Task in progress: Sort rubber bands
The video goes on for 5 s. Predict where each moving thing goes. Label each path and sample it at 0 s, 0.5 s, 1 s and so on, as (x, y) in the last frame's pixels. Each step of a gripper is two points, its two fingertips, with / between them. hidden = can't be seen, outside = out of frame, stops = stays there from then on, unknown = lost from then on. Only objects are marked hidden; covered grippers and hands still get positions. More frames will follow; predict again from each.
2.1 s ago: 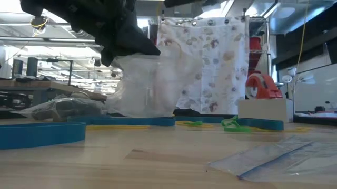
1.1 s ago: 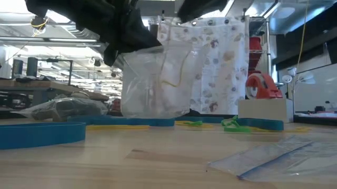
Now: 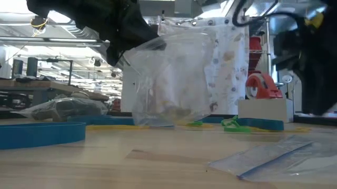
zip bag with blue seal: (287, 161) (287, 161) (287, 161) (287, 161) (287, 161) (284, 163) (277, 166) stops
yellow rubber band: (284, 130) (284, 130) (284, 130) (284, 130) (304, 123) (234, 67) hidden hidden (176, 55) (169, 91) (164, 113)
robot's left gripper: (165, 47)/(165, 47) (165, 47)/(165, 47) (164, 47)/(164, 47) (164, 46)/(164, 46) (164, 46)/(164, 46) (164, 46)/(164, 46) (164, 46)/(164, 46) (164, 47)/(164, 47) (164, 47)/(164, 47) (163, 51)/(163, 51) (162, 53)/(162, 53)
robot's right gripper: (316, 116)/(306, 113) (301, 133)/(291, 130) (289, 131)/(281, 128) (300, 142)/(299, 142) (315, 114)/(315, 114) (241, 8)/(241, 8) outside outside (179, 1)/(179, 1) (207, 10)/(205, 16) (276, 89)/(275, 87)

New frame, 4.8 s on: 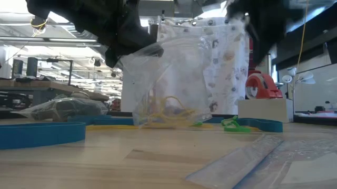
clear plastic bag: (169, 82) (169, 82) (168, 83) (169, 83) (169, 83) (169, 82) (172, 81) (174, 79) (175, 78) (176, 78) (182, 70)
yellow rubber band: (170, 111) (170, 112) (170, 112) (170, 112) (170, 112) (170, 112) (173, 111) (177, 109) (177, 109) (178, 109) (189, 104)
yellow rubber band: (164, 113) (163, 113) (163, 113) (163, 113) (163, 113) (163, 113) (167, 113) (171, 112) (172, 112) (173, 112) (182, 108)
yellow rubber band: (258, 129) (258, 129) (258, 129) hidden hidden hidden hidden (182, 14) (182, 6) (185, 34) (182, 39)
wide blue rubber band: (259, 125) (259, 125) (259, 125) (255, 125) (252, 125) (249, 125) stops
robot's left gripper: (162, 53)/(162, 53) (162, 53)/(162, 53) (161, 53)/(161, 53) (161, 54)/(161, 54) (161, 54)/(161, 54) (161, 53)/(161, 53) (164, 50)/(164, 50) (164, 50)/(164, 50) (164, 50)/(164, 50) (164, 50)/(164, 50) (166, 44)/(166, 44)
robot's right gripper: (256, 65)/(254, 64) (277, 109)/(278, 108) (272, 127)/(274, 127) (272, 114)/(272, 114) (237, 30)/(237, 30) outside outside outside outside outside outside

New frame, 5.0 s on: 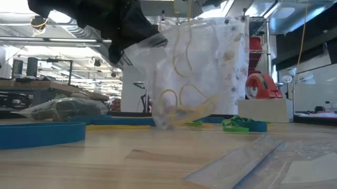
yellow rubber band: (189, 104) (189, 104) (188, 107) (186, 109) stops
yellow rubber band: (182, 39) (182, 46) (188, 83) (192, 108) stops
yellow rubber band: (261, 125) (261, 125) (261, 125) (261, 125) (261, 125) (261, 125) (261, 125) (261, 125) (274, 125) (283, 125) (283, 125)
robot's right gripper: outside outside outside/(192, 11) (250, 44)/(248, 46) (286, 105)/(283, 100) (262, 112)/(259, 111) (260, 124)/(254, 121) (258, 130)/(254, 128) (297, 124)/(296, 124) (277, 72)/(277, 72) (275, 122)/(275, 121)

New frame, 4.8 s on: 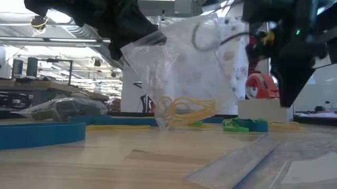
clear plastic bag: (181, 69) (182, 69) (182, 69) (183, 70) (184, 71) (184, 70) (185, 69) (182, 70) (167, 69) (143, 60) (123, 49)
yellow rubber band: (185, 110) (185, 110) (186, 110) (187, 111) (188, 111) (190, 110) (192, 109) (188, 110) (172, 109) (145, 96) (127, 79)
yellow rubber band: (181, 112) (181, 112) (181, 112) (182, 113) (183, 113) (185, 112) (187, 111) (184, 111) (168, 110) (142, 97) (125, 79)
yellow rubber band: (192, 110) (192, 110) (192, 110) (193, 110) (194, 110) (196, 109) (197, 108) (194, 108) (177, 108) (149, 96) (131, 79)
yellow rubber band: (283, 125) (283, 125) (290, 112) (300, 92) hidden hidden (182, 24) (174, 58) (158, 93) (142, 95) (125, 77)
robot's left gripper: (165, 41)/(165, 41) (165, 42)/(165, 42) (166, 41)/(166, 41) (165, 47)/(165, 47) (166, 44)/(166, 44) (168, 41)/(168, 41) (169, 42)/(169, 42) (170, 42)/(170, 42) (149, 49)/(150, 49) (128, 19)/(128, 19) (117, 19)/(117, 19)
robot's right gripper: (284, 107)/(282, 107) (275, 133)/(275, 132) (291, 127)/(291, 127) (237, 13)/(237, 13) outside outside (173, 2)/(173, 2) (181, 11)/(181, 14) outside/(190, 8) (190, 22)/(191, 29) (205, 109)/(209, 109)

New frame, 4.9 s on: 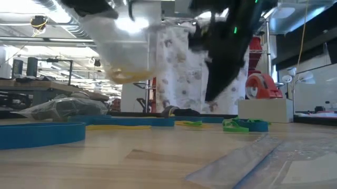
clear plastic bag: (125, 47) (116, 58) (115, 57) (124, 65) (133, 74) (137, 77) (138, 78) (140, 78) (141, 79) (145, 76) (145, 67)
yellow rubber band: (129, 76) (120, 88) (117, 90) (123, 98) (130, 106) (135, 110) (138, 110) (140, 110) (140, 110) (145, 108) (148, 101)
yellow rubber band: (126, 77) (117, 88) (114, 90) (121, 98) (127, 106) (131, 110) (135, 110) (137, 110) (137, 110) (142, 108) (145, 101)
yellow rubber band: (133, 77) (124, 89) (121, 91) (127, 99) (134, 107) (139, 111) (141, 111) (144, 111) (144, 111) (150, 108) (153, 101)
yellow rubber band: (127, 75) (117, 87) (114, 88) (121, 97) (127, 105) (132, 108) (135, 109) (137, 109) (138, 109) (142, 106) (145, 99)
yellow rubber band: (193, 125) (193, 125) (197, 120) (179, 72) (161, 24) (155, 8) (156, 13) (157, 17) (164, 22) (161, 33) (147, 64)
green rubber band: (193, 123) (193, 123) (196, 122) (199, 124) (201, 125) stops
robot's left gripper: (118, 15)/(118, 15) (110, 31)/(110, 31) (108, 31)/(108, 31) (115, 38)/(116, 38) (128, 43)/(128, 43) (134, 43)/(134, 43) (135, 43)/(135, 43) (133, 49)/(133, 49) (132, 53)/(132, 53) (137, 48)/(137, 48) (141, 37)/(141, 37)
robot's right gripper: (206, 101)/(209, 101) (202, 126)/(205, 125) (211, 111)/(211, 111) (196, 31)/(196, 31) outside outside outside outside outside outside (155, 12)/(156, 13)

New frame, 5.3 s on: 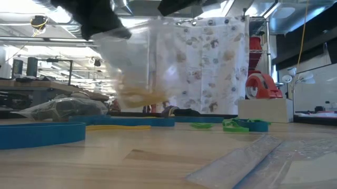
clear plastic bag: (140, 64) (125, 56) (111, 50) (102, 54) (104, 60) (108, 62) (108, 63) (110, 64) (113, 68) (118, 75) (118, 77)
yellow rubber band: (142, 97) (126, 83) (112, 73) (102, 78) (101, 82) (104, 83) (104, 84) (105, 89) (108, 96) (114, 105) (112, 106)
yellow rubber band: (139, 98) (124, 83) (110, 73) (101, 78) (99, 82) (102, 83) (102, 84) (103, 89) (106, 96) (112, 105) (110, 106)
yellow rubber band: (146, 97) (130, 83) (114, 73) (104, 78) (103, 83) (106, 85) (107, 86) (108, 91) (112, 97) (118, 106) (116, 108)
yellow rubber band: (139, 96) (124, 82) (110, 71) (101, 76) (99, 81) (102, 82) (102, 83) (103, 87) (106, 94) (111, 103) (109, 104)
yellow rubber band: (143, 95) (127, 82) (113, 72) (103, 76) (102, 81) (105, 82) (105, 83) (106, 88) (110, 95) (116, 104) (114, 105)
yellow rubber band: (117, 127) (117, 127) (117, 127) (117, 127) (117, 127) (117, 127) (121, 116) (142, 63) (156, 18) (139, 15) (132, 24)
robot's left gripper: (131, 35)/(131, 35) (111, 18)/(111, 18) (107, 28)/(107, 28) (106, 31)/(106, 31) (102, 37)/(102, 37) (101, 37)/(101, 37) (101, 37)/(101, 37) (100, 35)/(100, 35) (109, 41)/(109, 41) (116, 47)/(116, 47) (115, 45)/(115, 45)
robot's right gripper: (160, 11)/(162, 15) (172, 58)/(177, 58) (168, 99)/(173, 100) (167, 101)/(171, 104) (128, 97)/(130, 98) (119, 133)/(122, 130) (133, 143)/(133, 143) (158, 111)/(158, 111) (143, 7)/(143, 7) (135, 6)/(135, 6) (142, 20)/(142, 20)

